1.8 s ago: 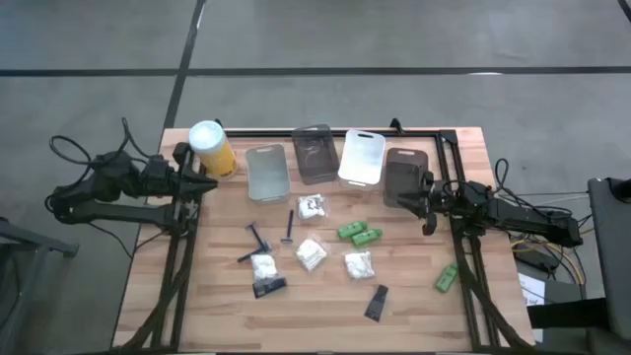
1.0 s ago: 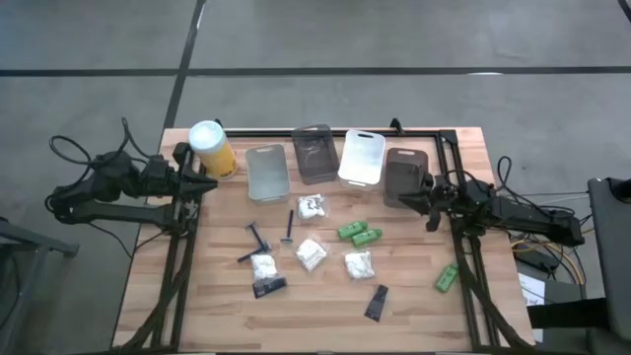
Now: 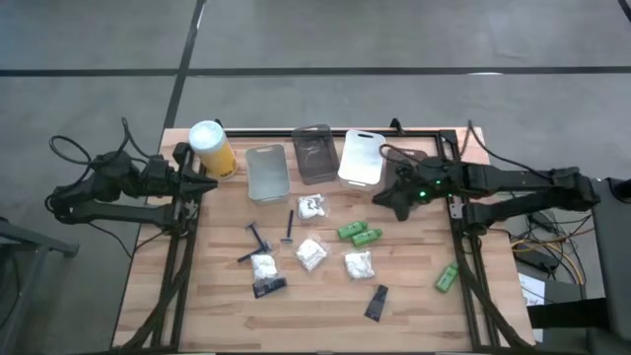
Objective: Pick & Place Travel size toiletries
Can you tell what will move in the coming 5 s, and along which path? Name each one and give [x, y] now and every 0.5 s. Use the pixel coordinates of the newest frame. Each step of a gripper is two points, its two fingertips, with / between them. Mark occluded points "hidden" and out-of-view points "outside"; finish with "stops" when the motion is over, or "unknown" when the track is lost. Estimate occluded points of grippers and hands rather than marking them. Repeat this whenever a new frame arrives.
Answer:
robot's right gripper: [372, 202]/[373, 199] [365, 257]/[367, 255] [385, 290]/[387, 289] [384, 292]/[384, 285] [391, 297]/[378, 280] [385, 300]/[369, 288] [386, 310]/[372, 300] [389, 311]/[370, 299] [385, 306]/[370, 298] [380, 303]/[373, 298] [378, 297]/[373, 293]

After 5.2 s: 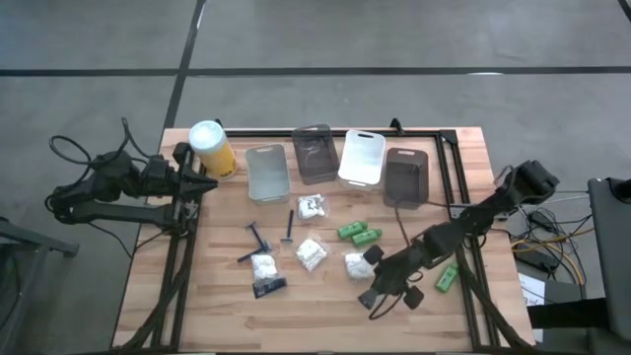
dark toiletry tube: [374, 293] [371, 272] [371, 252] [366, 203] [376, 161] [396, 163] [405, 172] [403, 182] stops
robot's right gripper: [376, 295]/[372, 289] [374, 277]/[370, 270] [372, 260]/[369, 254] [363, 203]/[363, 197] [374, 162]/[376, 158] [391, 169]/[394, 168] [407, 177]/[410, 177] [404, 185]/[409, 184] [400, 186]/[407, 185] [397, 182]/[409, 180] [401, 175]/[413, 173]

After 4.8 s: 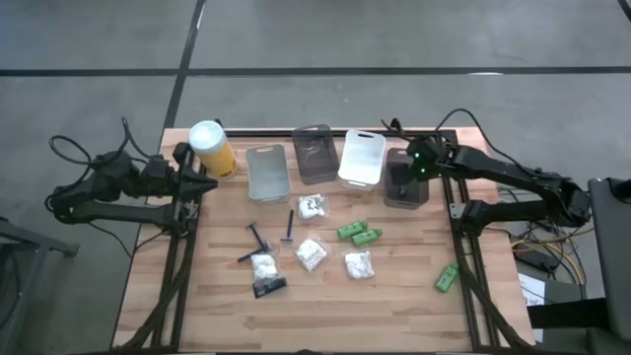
clear bag of cotton swabs: [359, 265] [359, 265] [359, 265] [359, 265] [359, 265] [359, 265] [359, 265] [358, 265] [358, 265] [359, 264] [356, 251]
robot's right gripper: [398, 175]/[410, 173] [401, 179]/[410, 176] [388, 188]/[394, 183] [356, 209]/[358, 202] [352, 228]/[351, 223] [365, 250]/[361, 237] [364, 268]/[358, 249] [357, 275]/[350, 255] [356, 275]/[351, 259] [356, 269]/[354, 261] [350, 254]/[349, 250]

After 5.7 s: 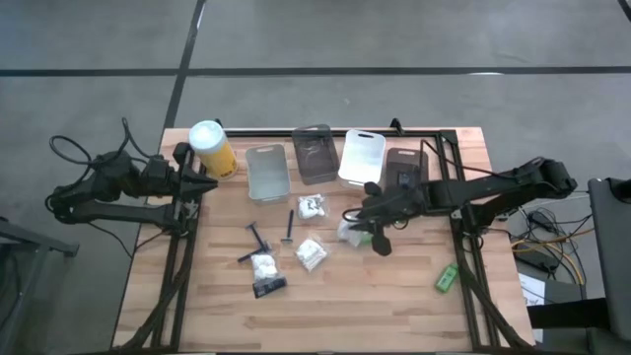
clear bag of cotton swabs: [351, 231] [349, 211] [352, 175] [361, 152] [361, 155] [361, 160] stops
robot's right gripper: [349, 227]/[349, 224] [347, 209]/[347, 206] [350, 170]/[352, 167] [362, 148]/[364, 146] [359, 157]/[361, 155] [358, 164]/[362, 160] [356, 166]/[364, 158] [356, 162]/[367, 151] [358, 154]/[369, 142] [359, 163]/[367, 152] [360, 189]/[364, 176]

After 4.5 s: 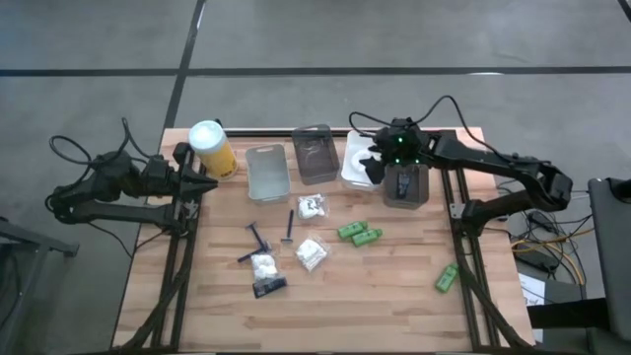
robot's right gripper: [359, 162]/[367, 151] [359, 187]/[364, 175] [361, 212]/[363, 195] [372, 235]/[370, 221] [373, 244]/[370, 229] [374, 250]/[369, 232] [377, 251]/[373, 233] [375, 252]/[371, 238] [376, 238]/[373, 223] [384, 231]/[381, 213] [390, 217]/[391, 195]

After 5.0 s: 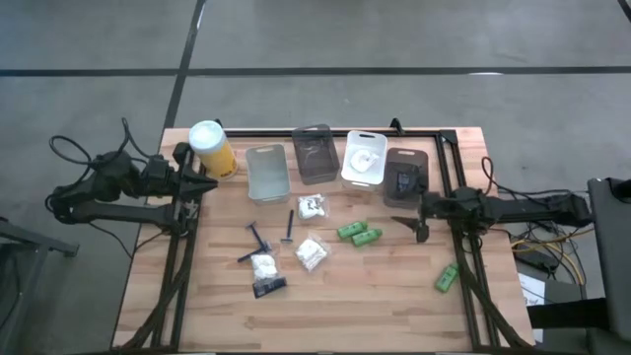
robot's left gripper: [229, 186]/[229, 189] [229, 186]/[229, 189] [229, 186]/[229, 189] [229, 186]/[229, 189] [235, 194]/[234, 196] [251, 219]/[249, 226] [261, 240]/[257, 248] [264, 256]/[254, 270] [268, 261]/[259, 273] [264, 265]/[262, 268] [264, 263]/[264, 263]

